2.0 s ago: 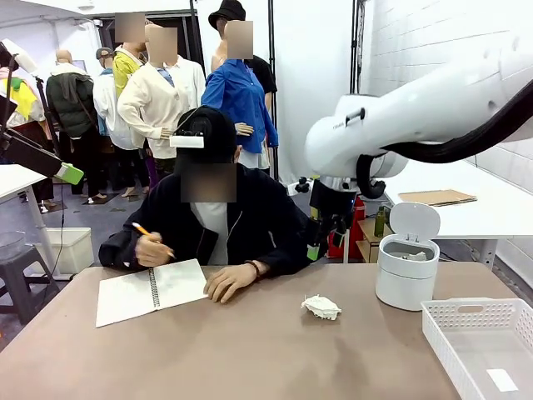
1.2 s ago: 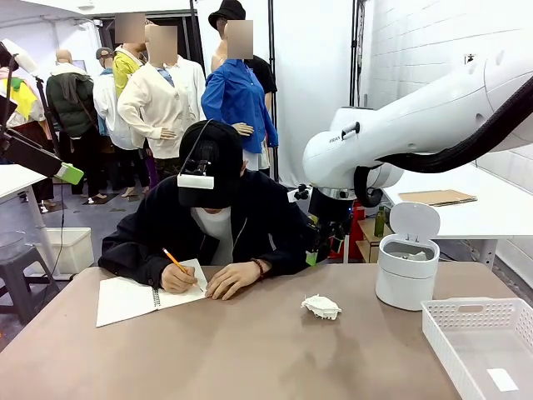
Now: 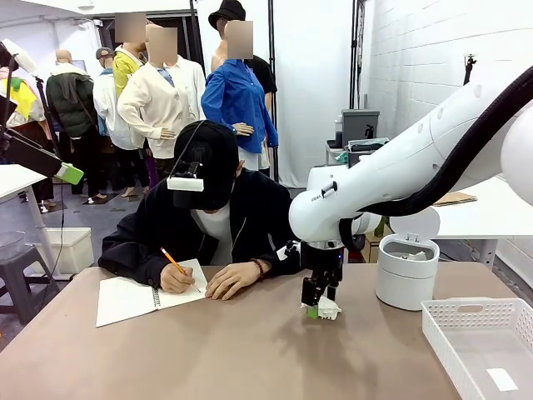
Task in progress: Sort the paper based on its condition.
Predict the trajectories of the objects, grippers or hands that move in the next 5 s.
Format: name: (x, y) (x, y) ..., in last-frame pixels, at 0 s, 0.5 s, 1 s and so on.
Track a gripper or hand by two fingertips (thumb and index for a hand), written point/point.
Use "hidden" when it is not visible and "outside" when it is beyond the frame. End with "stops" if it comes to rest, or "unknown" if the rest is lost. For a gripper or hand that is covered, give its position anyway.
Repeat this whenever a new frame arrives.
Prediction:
crumpled white paper: (321, 308) (321, 308) (322, 307) (327, 305) (343, 263) (375, 230) (401, 227) (414, 236) (416, 238) (406, 255) (405, 256)
orange pencil: (181, 270) (180, 269) (179, 270) (175, 269) (173, 271) (173, 272) (171, 271) (171, 272) (171, 271) (170, 271) (162, 272)
hand on the left: (191, 272)/(194, 282) (190, 272)/(193, 282) (188, 273)/(192, 283) (184, 270)/(187, 280) (183, 273)/(187, 282) (182, 274)/(185, 283) (180, 274)/(184, 283) (181, 274)/(183, 284) (180, 274)/(183, 284) (179, 274)/(182, 284) (171, 274)/(173, 284)
robot's right gripper: (329, 302)/(311, 318) (327, 303)/(310, 320) (325, 306)/(312, 318) (326, 307)/(320, 311) (341, 266)/(334, 271) (370, 226)/(363, 232) (401, 223)/(395, 230) (412, 233)/(406, 240) (414, 234)/(407, 241) (417, 227)/(400, 244) (408, 224)/(385, 245)

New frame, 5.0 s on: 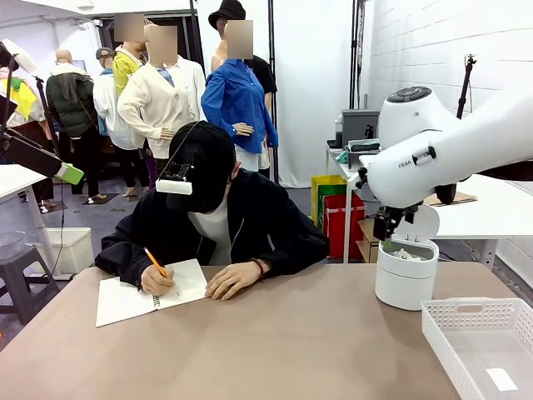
robot's right gripper: (408, 224)/(385, 245) (393, 225)/(370, 244) (398, 226)/(375, 246) (389, 221)/(366, 241) (358, 203)/(331, 224) (337, 164)/(305, 180) (322, 153)/(291, 164) stops

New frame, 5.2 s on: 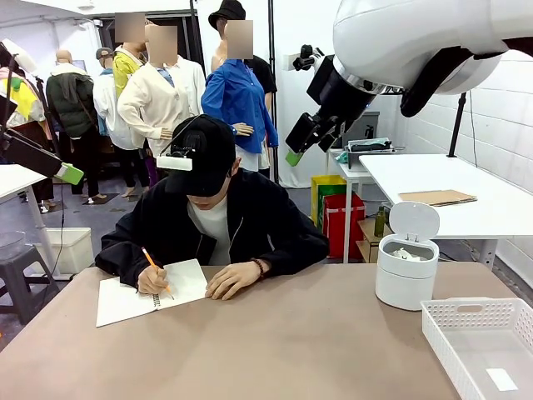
white notebook page: (180, 283) (180, 283) (181, 283) (186, 282) (200, 282) (198, 281) (195, 272) (189, 254) (194, 256) (221, 245) (223, 233)
spiral notebook: (153, 292) (153, 292) (154, 291) (159, 291) (174, 290) stops
orange pencil: (158, 273) (157, 273) (155, 278) (156, 283) (164, 289) (162, 298) stops
hand on the left: (163, 275)/(167, 285) (163, 275)/(166, 285) (162, 280)/(164, 289) (163, 287)/(165, 295) (171, 293)/(172, 303) (174, 304)/(162, 318) (173, 305)/(161, 318) (173, 305)/(161, 319) (174, 305)/(161, 319) (171, 295)/(164, 314) (193, 230)/(197, 249)
hand on the right: (213, 276)/(206, 296) (213, 276)/(206, 296) (208, 272)/(205, 293) (200, 271)/(203, 293) (192, 282)/(199, 299) (203, 271)/(199, 286) (208, 249)/(206, 270) (209, 246)/(202, 262) (212, 246)/(200, 263) (240, 241)/(225, 255) (247, 233)/(227, 240)
robot's right gripper: (320, 150)/(290, 162) (320, 150)/(290, 162) (313, 149)/(283, 161) (307, 145)/(275, 156) stops

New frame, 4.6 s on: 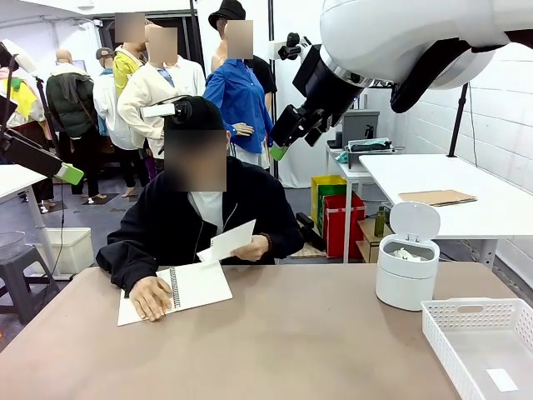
white notebook page: (227, 242) (222, 231) (209, 236) (212, 234) (225, 232) (272, 248) (302, 276) (316, 301) stops
spiral notebook: (173, 291) (173, 291) (173, 291) (173, 291) (173, 291) (173, 291) (173, 291) (173, 291) (173, 291) (170, 292) (152, 300)
orange pencil: (162, 298) (162, 298) (162, 298) (162, 298) (162, 298) (162, 298) (162, 298) (162, 298) (162, 298) (159, 289) (149, 242)
hand on the left: (171, 292)/(165, 313) (199, 215)/(205, 233) (205, 219)/(212, 225) (205, 219)/(221, 239) (203, 219)/(227, 251) (174, 246)/(186, 267) (158, 264)/(161, 276) (158, 263)/(163, 274) (160, 264)/(162, 273) (163, 264)/(153, 272) (167, 249)/(157, 264)
hand on the right: (247, 239)/(232, 252) (247, 231)/(226, 237) (212, 227)/(207, 234) (213, 222)/(205, 229) (218, 218)/(213, 225) (258, 240)/(265, 250) (271, 254)/(279, 262) (259, 257)/(266, 264) (237, 271)/(238, 284) (215, 278)/(217, 287) (199, 282)/(200, 292)
robot's right gripper: (307, 144)/(275, 156) (307, 144)/(275, 156) (307, 144)/(275, 156) (307, 144)/(275, 156) (307, 144)/(275, 156) (307, 144)/(275, 156) (307, 144)/(275, 156) (307, 144)/(275, 156) (309, 148)/(277, 159) (324, 170)/(290, 175) (343, 216)/(307, 218)

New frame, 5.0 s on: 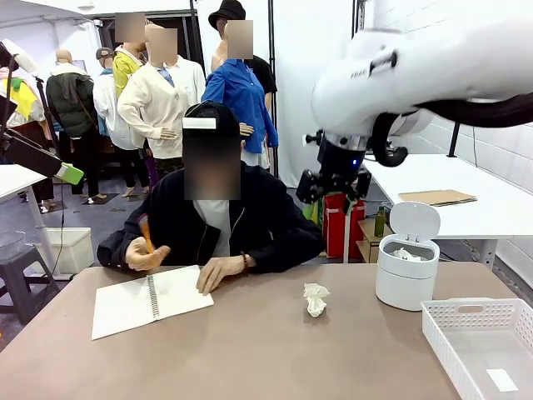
white notebook page: (316, 299) (316, 299) (316, 299) (316, 299) (316, 299) (316, 299) (316, 299) (310, 291) (304, 282) (340, 260) (381, 244)
orange pencil: (149, 242) (167, 267) (174, 277) (175, 277) (175, 277) (174, 278) (173, 278) (168, 278) (163, 278) stops
hand on the left: (167, 249)/(157, 264) (178, 269)/(179, 282) (183, 278)/(188, 290) (184, 279)/(188, 290) (185, 280)/(188, 291) (184, 280)/(187, 291) (183, 281)/(185, 292) (177, 280)/(181, 291) (171, 279)/(177, 290) stops
robot's right gripper: (343, 216)/(307, 218) (343, 251)/(306, 254) (340, 256)/(303, 259) (339, 268)/(303, 271) (334, 288)/(300, 291) (334, 305)/(301, 310) (331, 305)/(298, 310) (323, 309)/(303, 312) (311, 292)/(307, 292) (328, 251)/(327, 251) (366, 226)/(365, 226)

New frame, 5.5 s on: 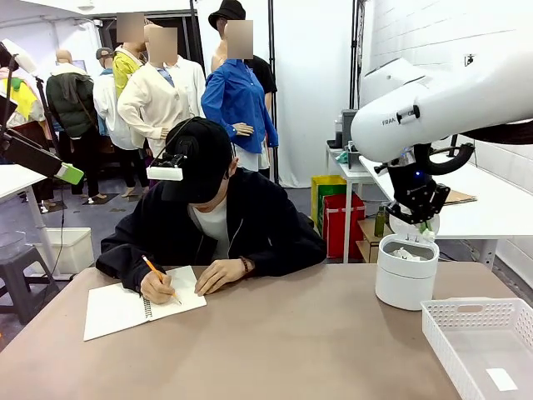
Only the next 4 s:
white notebook page: (421, 227) (423, 228) (414, 226) (414, 232) (414, 234) (412, 247) stops
robot's right gripper: (424, 234)/(423, 234) (429, 236)/(427, 236) (419, 232)/(418, 232) (421, 237)/(421, 238) (421, 240)/(420, 241) (426, 234)/(411, 246) (425, 225)/(399, 245) stops

